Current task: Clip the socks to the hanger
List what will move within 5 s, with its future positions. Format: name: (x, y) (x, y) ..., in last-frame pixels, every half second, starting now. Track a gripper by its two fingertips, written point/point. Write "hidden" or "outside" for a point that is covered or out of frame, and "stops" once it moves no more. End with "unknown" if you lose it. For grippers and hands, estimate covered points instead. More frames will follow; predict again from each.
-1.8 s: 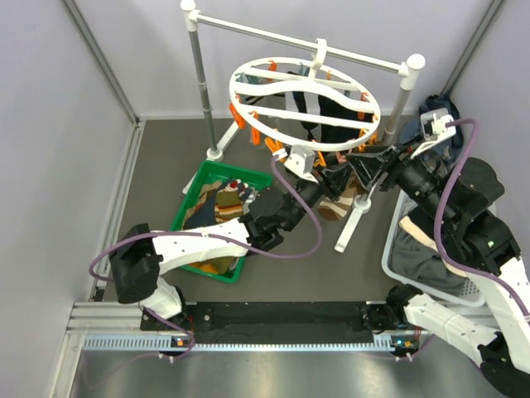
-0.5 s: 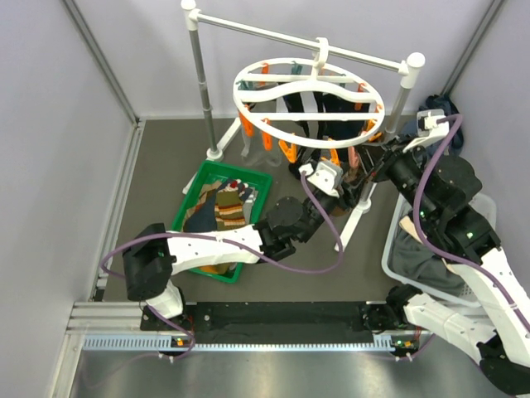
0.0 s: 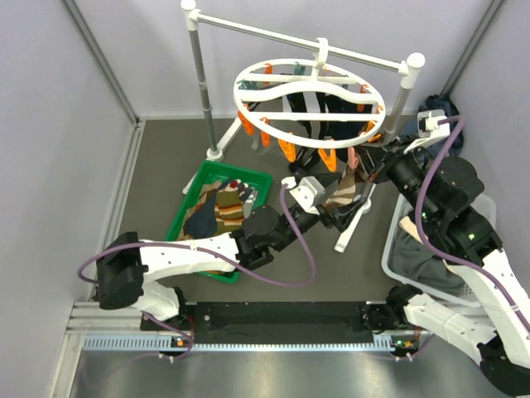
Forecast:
robot's left gripper: (342, 174)/(365, 199) (341, 172)/(363, 195) (351, 158)/(370, 172) (353, 157)/(366, 166) (359, 159)/(363, 162) (352, 161)/(357, 163) (352, 163)/(356, 165) (353, 164)/(358, 167) (343, 167)/(361, 180) (279, 195)/(307, 208) (214, 201)/(235, 200)
robot's right gripper: (357, 143)/(357, 143) (360, 143)/(360, 143) (360, 145)/(360, 145) (361, 146)/(361, 146) (361, 146)/(361, 146) (360, 155)/(368, 153) (345, 164)/(363, 156) (342, 154)/(352, 150) (347, 151)/(348, 150) stops

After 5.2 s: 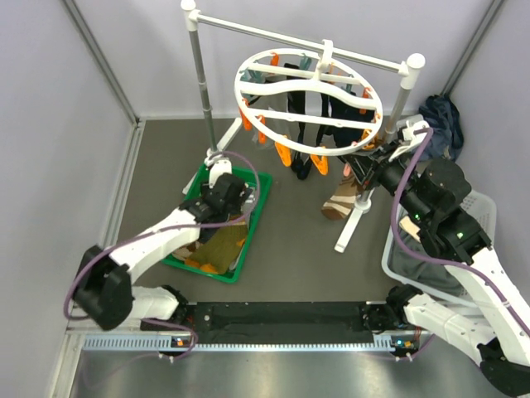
olive sock with orange toe: (224, 230) (224, 230) (224, 230) (224, 229) (223, 215) (243, 205) (292, 221) (318, 210) (328, 201) (330, 199) (332, 198)
robot's left gripper: (215, 203)/(232, 202) (225, 196)/(234, 196) (229, 201)/(229, 201) (224, 189)/(224, 189) (214, 175)/(214, 175) (234, 172)/(234, 172) (301, 201)/(301, 201) (326, 191)/(326, 191) (333, 179)/(333, 179) (333, 174)/(333, 174) (334, 172)/(335, 173)
robot's right gripper: (347, 151)/(348, 151) (347, 151)/(348, 150) (348, 151)/(350, 150) (349, 151)/(350, 150) (349, 151)/(350, 151) (346, 152)/(347, 151) (343, 152)/(344, 152) (341, 154)/(342, 154) (341, 154)/(342, 154) (341, 154)/(342, 154) (337, 157)/(345, 153)

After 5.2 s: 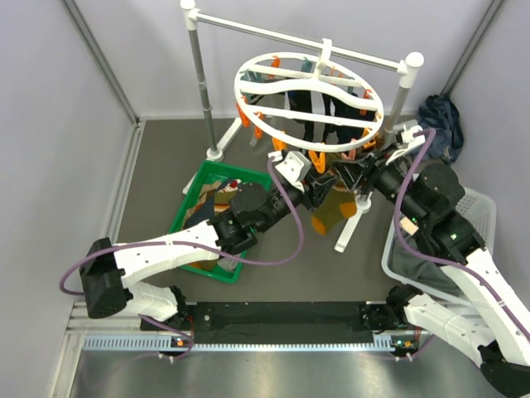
olive sock with orange toe: (335, 198) (339, 192) (339, 192) (339, 193) (337, 190) (343, 187) (349, 188) (346, 190) (341, 191) (341, 190) (339, 185)
robot's left gripper: (329, 167)/(339, 176) (306, 158)/(332, 178) (301, 147)/(327, 163) (313, 147)/(336, 164) (316, 146)/(339, 165) (306, 157)/(329, 178) (305, 156)/(328, 177) (312, 153)/(332, 172) (316, 155)/(332, 169) (324, 158)/(328, 162) (339, 163)/(344, 167)
robot's right gripper: (335, 160)/(345, 155) (334, 165)/(354, 156) (347, 173)/(371, 157) (337, 163)/(354, 147) (321, 161)/(334, 151) (338, 152)/(355, 146) (351, 151)/(370, 145) (349, 159)/(365, 149) (330, 164)/(345, 154) (328, 162)/(343, 153) (341, 159)/(357, 151)

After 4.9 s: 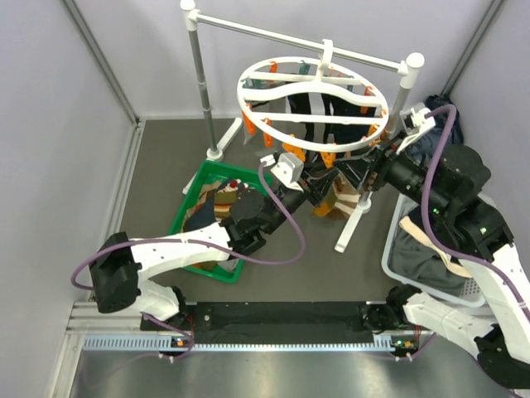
brown and cream striped sock: (354, 181) (362, 165) (363, 156) (360, 154) (359, 152) (360, 152) (361, 150) (361, 148) (360, 150) stops
olive sock with orange toe: (335, 184) (357, 190) (360, 186) (362, 180) stops
robot's left gripper: (336, 162)/(341, 166) (349, 165)/(354, 168) (357, 167)/(362, 170) (356, 170)/(364, 174) (334, 163)/(358, 182) (341, 160)/(362, 176) (351, 163)/(355, 166) (349, 162)/(354, 165) (350, 164)/(355, 167) (347, 164)/(355, 170) (289, 171)/(318, 184)
robot's right gripper: (335, 159)/(350, 151) (348, 159)/(363, 152) (347, 158)/(359, 153) (360, 152)/(362, 152) (358, 151)/(358, 151) (357, 151)/(357, 151) (356, 153)/(359, 152) (354, 158)/(368, 153) (342, 155)/(357, 149) (348, 150)/(348, 149) (348, 149)/(348, 149)

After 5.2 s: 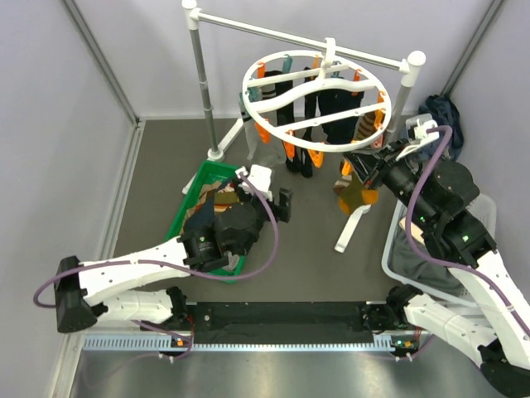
olive sock with orange toe: (219, 233) (219, 233) (219, 233) (219, 233) (218, 232) (215, 228) (219, 218) (257, 200) (305, 204) (322, 207) (325, 203)
robot's left gripper: (262, 181)/(290, 190) (210, 191)/(227, 190) (220, 194)/(227, 194) (226, 197)/(226, 197) (219, 187)/(219, 187) (210, 186)/(210, 186) (212, 180)/(212, 180) (247, 166)/(247, 166) (304, 177)/(304, 177) (326, 178)/(326, 178) (327, 175)/(327, 175)

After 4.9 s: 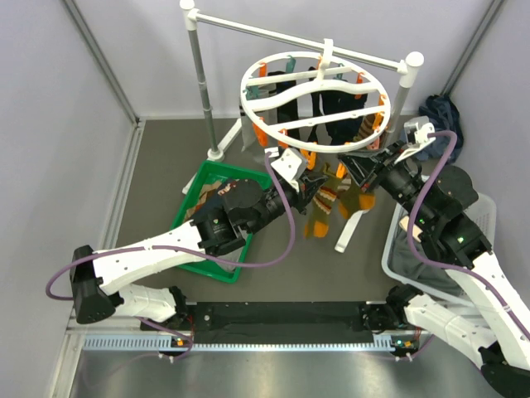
brown and cream striped sock: (357, 155) (358, 155) (358, 155) (359, 154) (361, 154) (362, 154) (362, 153) (363, 155) (363, 154) (358, 143) (356, 136)
olive sock with orange toe: (359, 182) (359, 182) (359, 182) (361, 180) (361, 180) (363, 180) (364, 179) (364, 180) (363, 181) (364, 172) (364, 166)
olive sock with orange toe: (324, 203) (327, 203) (329, 200) (333, 198) (338, 194) (341, 193) (343, 191) (345, 194) (342, 192) (351, 190) (355, 187)
robot's left gripper: (327, 176)/(327, 176) (330, 174)/(330, 174) (333, 174)/(333, 174) (337, 171)/(337, 171) (328, 163)/(343, 176) (293, 158)/(320, 177) (300, 149)/(327, 168) (315, 147)/(333, 160) (323, 147)/(331, 152) (334, 162)/(342, 167) (339, 162)/(347, 167)
robot's right gripper: (342, 152)/(342, 152) (342, 152)/(342, 152) (342, 153)/(343, 153) (340, 155)/(347, 151) (344, 155)/(356, 149) (351, 151)/(366, 147) (353, 151)/(371, 147) (357, 159)/(377, 154) (355, 165)/(372, 153) (337, 170)/(350, 160) (342, 168)/(352, 164)

